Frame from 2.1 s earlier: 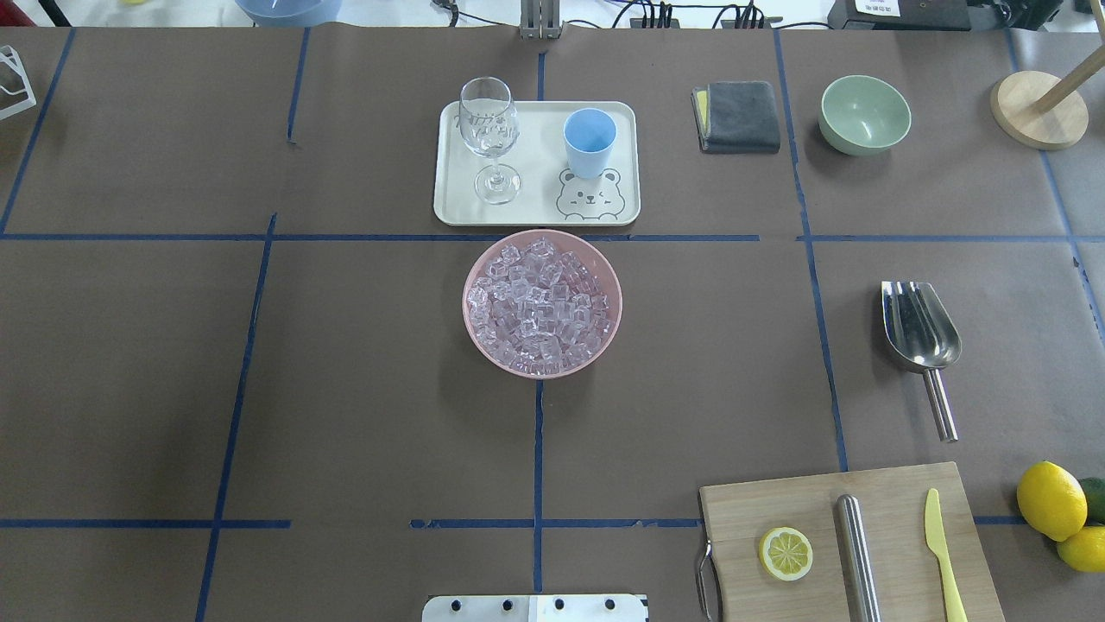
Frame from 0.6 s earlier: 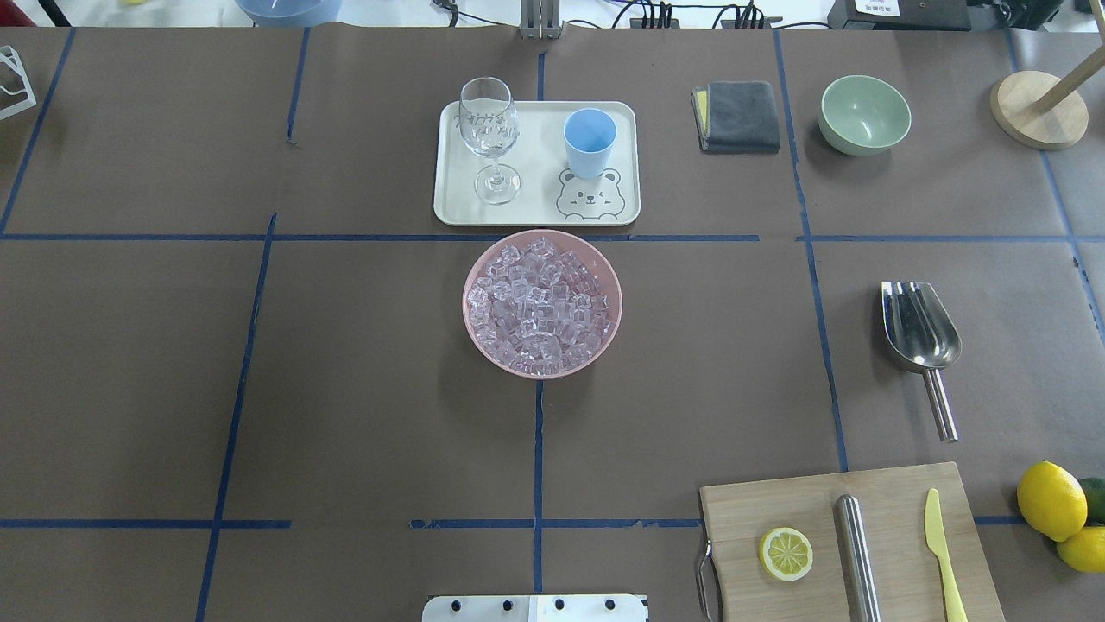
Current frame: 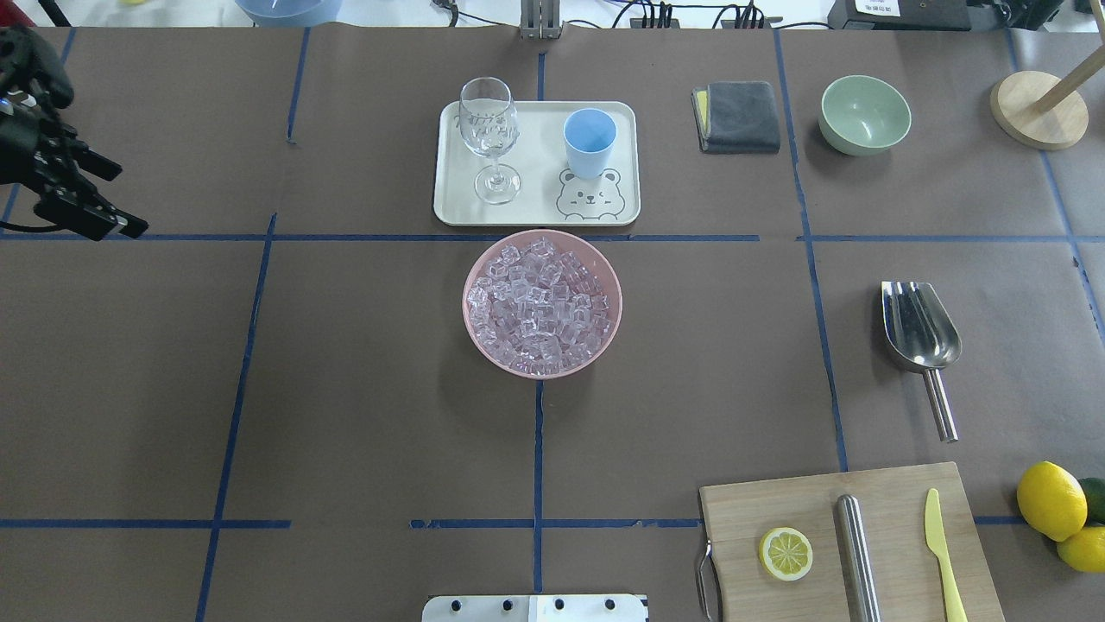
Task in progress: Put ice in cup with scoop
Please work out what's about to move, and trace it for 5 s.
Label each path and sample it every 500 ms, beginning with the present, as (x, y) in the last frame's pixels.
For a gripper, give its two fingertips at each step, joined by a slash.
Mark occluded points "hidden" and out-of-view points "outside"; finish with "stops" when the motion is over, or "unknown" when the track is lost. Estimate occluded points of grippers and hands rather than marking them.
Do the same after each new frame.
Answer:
metal ice scoop: (922, 346) (922, 346) (922, 346) (922, 346) (922, 346) (922, 346) (922, 346) (927, 341) (934, 303) (940, 236) (935, 208)
robot's left gripper: (112, 174)/(137, 226) (216, 180)/(234, 237) (247, 186)/(264, 243) (257, 190)/(274, 247) (270, 199)/(287, 255) (287, 216)/(306, 270) (296, 221)/(315, 275) (297, 219)/(317, 274) (299, 217)/(319, 273) stops
robot's right gripper: outside (1065, 230)/outside (966, 297)/(1032, 301) (930, 366)/(995, 365) (898, 401)/(964, 406) (890, 400)/(945, 404) (903, 402)/(940, 406) (919, 407)/(934, 408) (929, 359)/(944, 361) (927, 289)/(942, 292) (926, 285)/(941, 284)

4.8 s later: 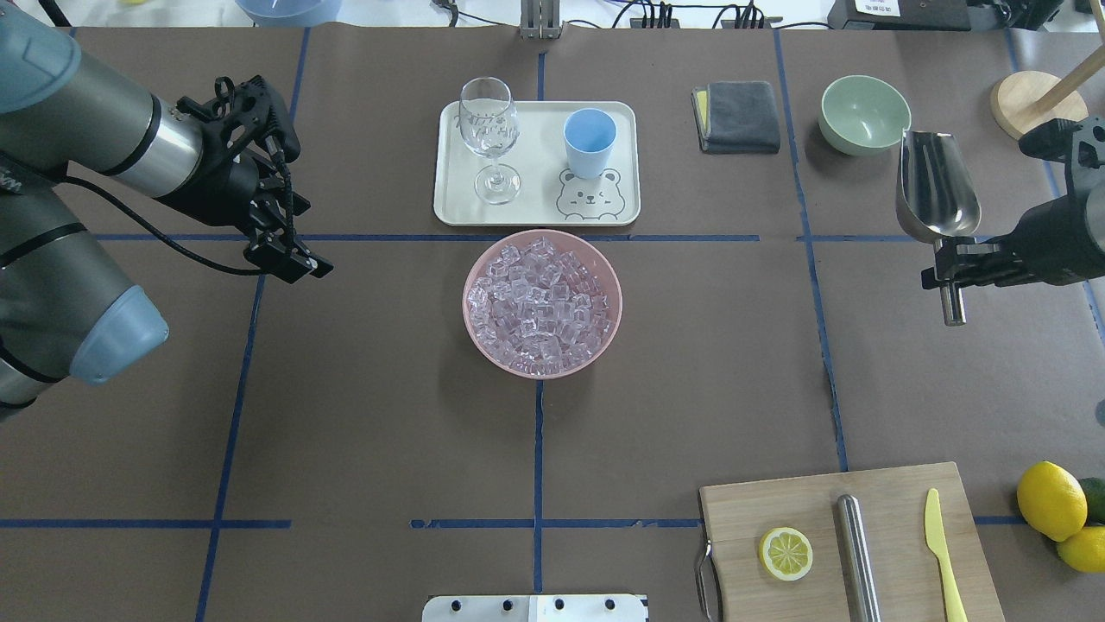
metal ice scoop: (939, 207) (927, 209) (888, 196) (876, 200) (867, 190) (837, 209) (797, 236) (767, 246) (739, 255) (706, 248) (679, 236)
robot's left gripper: (305, 213)/(325, 270) (306, 213)/(326, 270) (308, 212)/(328, 269) (320, 207)/(336, 266) (350, 227)/(364, 288) (370, 267)/(381, 326) (408, 303)/(412, 364) (434, 307)/(434, 369) (447, 298)/(451, 358) (454, 296)/(459, 355) (454, 297)/(460, 355)
robot's right gripper: (923, 282)/(938, 283) (926, 285)/(941, 281) (917, 270)/(931, 262) (928, 260)/(939, 248) (937, 215)/(942, 199) (916, 237)/(919, 220) (878, 259)/(879, 242) (851, 260)/(851, 242) (824, 270)/(824, 253) (784, 260)/(783, 243) (743, 239)/(743, 222)

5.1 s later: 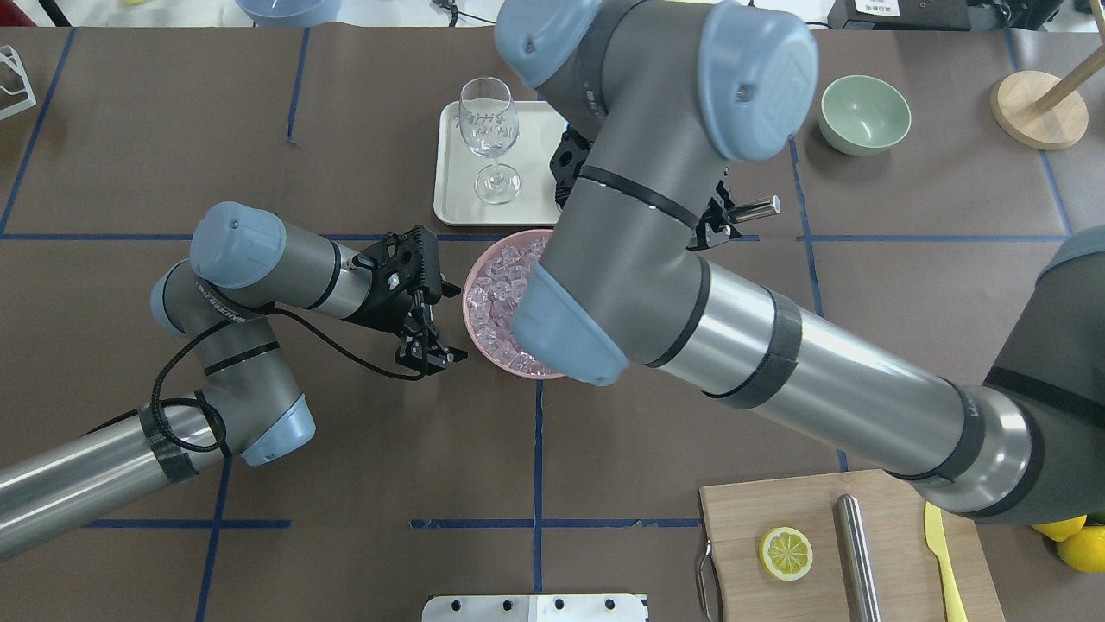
metal ice scoop: (673, 233) (664, 250) (655, 266) (646, 283) (632, 291) (616, 294) (607, 294) (597, 295) (599, 294) (605, 293) (596, 291)
robot's right gripper: (733, 236)/(733, 219) (718, 251)/(716, 234) (721, 257)/(719, 241) (715, 262)/(712, 246) (705, 270)/(702, 254) (690, 271)/(687, 255) (679, 272)/(676, 256) (671, 277)/(668, 261) (669, 283)/(665, 268) (682, 284)/(679, 270) (670, 286)/(668, 271)

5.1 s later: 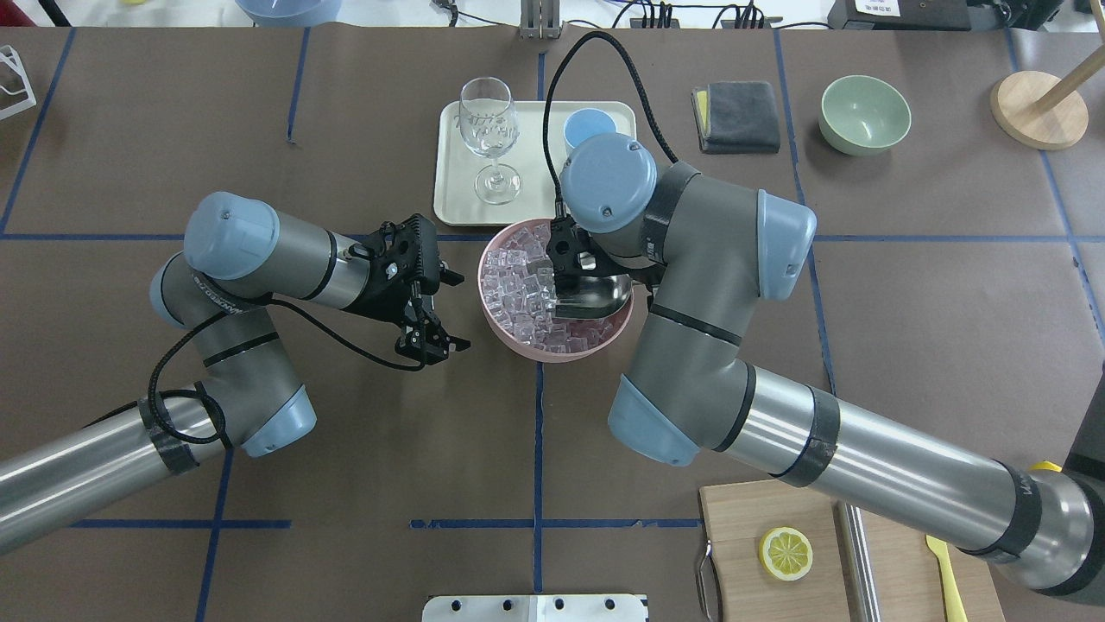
metal ice scoop: (592, 290) (581, 287) (581, 272) (581, 256) (590, 234) (652, 174) (707, 126) (716, 128) (698, 134) (671, 141) hidden
robot's left gripper: (458, 285)/(463, 344) (457, 283)/(462, 343) (455, 280)/(460, 339) (454, 279)/(459, 339) (431, 270)/(437, 329) (344, 224)/(359, 280) (245, 150)/(275, 203) (120, 83)/(167, 136) (38, 57)/(96, 108) (13, 49)/(75, 100) (11, 46)/(73, 97)
robot's right gripper: (666, 286)/(665, 272) (649, 292)/(648, 278) (643, 295)/(642, 281) (643, 286)/(642, 271) (658, 259)/(658, 244) (717, 204)/(720, 190) (767, 187)/(774, 175) (766, 191)/(775, 180) (746, 198)/(756, 188) (711, 210)/(721, 200) (699, 208)/(711, 198)

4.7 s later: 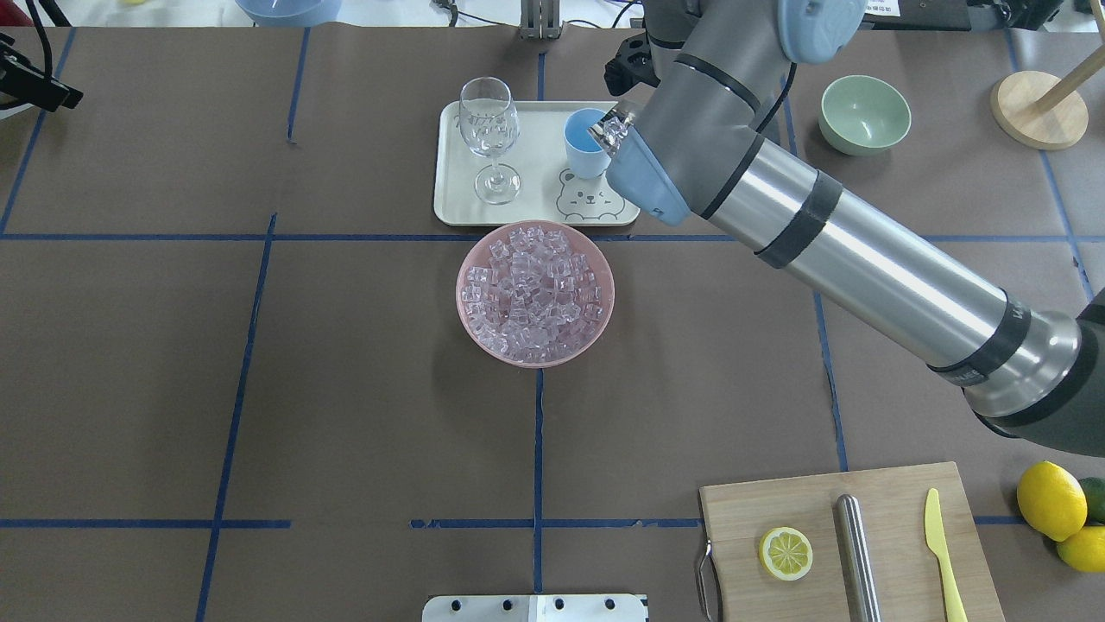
robot's right gripper: (703, 209)/(714, 199) (694, 205)/(706, 196) (691, 202)/(704, 192) (689, 196)/(703, 187) (695, 194)/(708, 184) (690, 186)/(703, 176) (692, 188)/(706, 178) (699, 192)/(713, 181) (695, 183)/(709, 172) (693, 181)/(707, 169) (714, 191)/(728, 179)

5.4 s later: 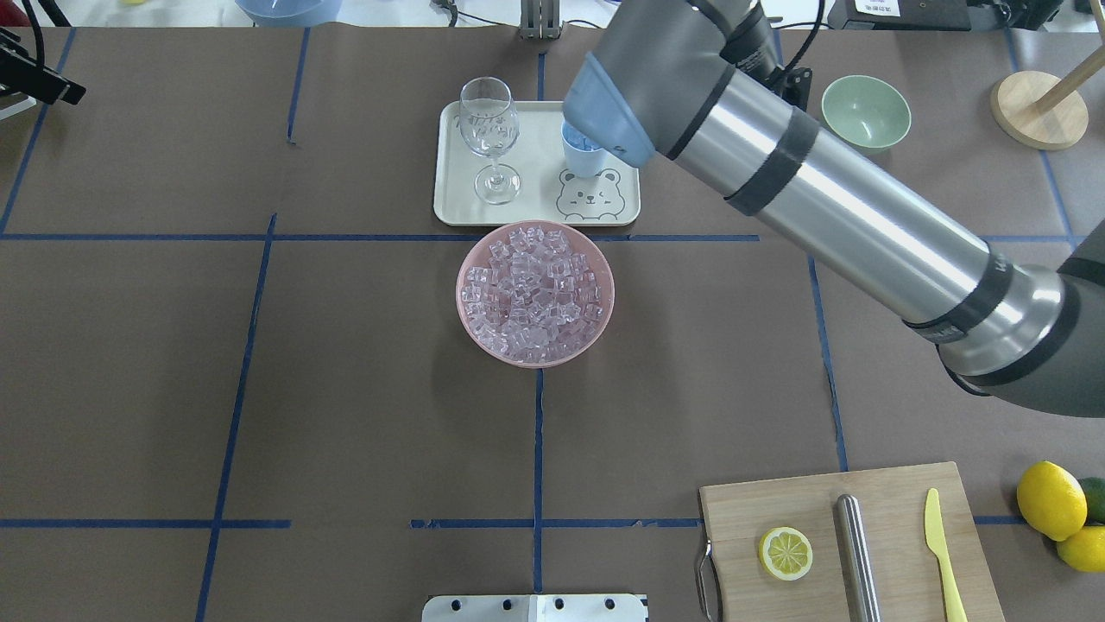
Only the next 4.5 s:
metal ice scoop: hidden hidden (944, 174) (980, 232) (983, 278) (934, 320) (918, 333) stops
robot's left gripper: (17, 47)/(76, 95) (22, 50)/(80, 97) (22, 55)/(80, 99) (8, 64)/(69, 106) (2, 73)/(63, 113) (1, 75)/(62, 115) (2, 72)/(63, 112) (3, 70)/(64, 110) outside/(58, 107) outside/(27, 123)
robot's right gripper: (772, 192)/(786, 181) (927, 225)/(944, 213) (993, 253)/(1012, 244) (1007, 318)/(1026, 313) (979, 356)/(996, 355) (938, 395)/(953, 394) (920, 401)/(935, 400) (920, 403)/(944, 402) (910, 377)/(977, 375) (980, 268)/(1048, 270)

